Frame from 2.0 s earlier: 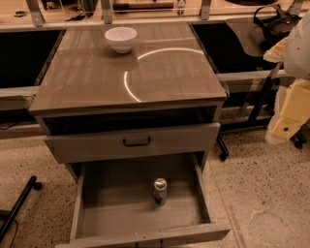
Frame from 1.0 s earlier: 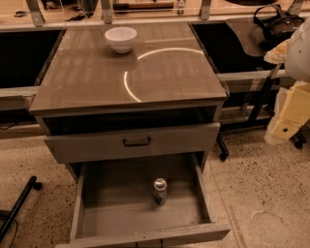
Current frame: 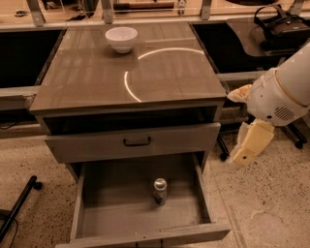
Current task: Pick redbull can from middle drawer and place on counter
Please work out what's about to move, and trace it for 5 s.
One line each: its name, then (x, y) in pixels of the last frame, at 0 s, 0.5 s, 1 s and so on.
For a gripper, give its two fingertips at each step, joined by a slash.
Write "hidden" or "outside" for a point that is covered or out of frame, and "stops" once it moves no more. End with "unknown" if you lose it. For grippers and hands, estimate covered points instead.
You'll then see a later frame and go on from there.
yellow-fingered robot gripper: (233, 165)/(229, 96) (215, 176)/(216, 109) (201, 190)/(208, 127) (187, 206)/(199, 148) (182, 211)/(197, 155) (179, 214)/(194, 162) (179, 217)/(192, 168) (175, 214)/(187, 167) (170, 210)/(183, 166) (165, 209)/(178, 166) (160, 208)/(172, 166)

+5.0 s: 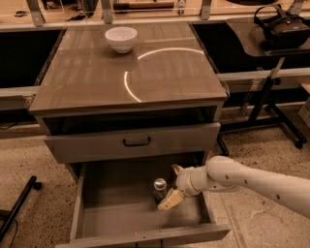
Red Bull can: (160, 191) (160, 191) (160, 191) (159, 191) (162, 188) (175, 184) (182, 178) (188, 163) (194, 143) (196, 133) (197, 119)
yellow-fingered robot gripper: (160, 208)/(172, 166) (158, 207)/(170, 167) (154, 200)/(163, 173) (153, 194)/(161, 177) (156, 189)/(162, 174) (168, 186)/(174, 169) (175, 181)/(181, 163) (180, 168)/(185, 147) (185, 150)/(188, 127) (187, 141)/(190, 117) (186, 127)/(190, 103)

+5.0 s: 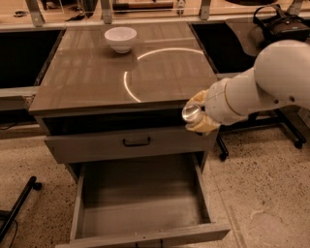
Red Bull can: (197, 119) (195, 92) (193, 66) (191, 65) (186, 62) (184, 62) (185, 63) (185, 62) (185, 59) stops
yellow-fingered robot gripper: (186, 127)/(190, 103) (185, 100)/(188, 73) (186, 75)/(187, 45) (184, 73)/(186, 43) (178, 67)/(183, 41) (174, 64)/(182, 40) (176, 63)/(186, 42) (177, 60)/(186, 40) (176, 57)/(186, 38) (175, 56)/(186, 37) (177, 57)/(188, 36)

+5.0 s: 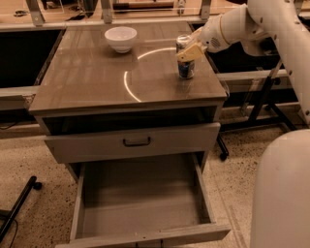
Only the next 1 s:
yellow-fingered robot gripper: (177, 57)/(188, 36) (178, 66)/(193, 29) (183, 66)/(199, 23)

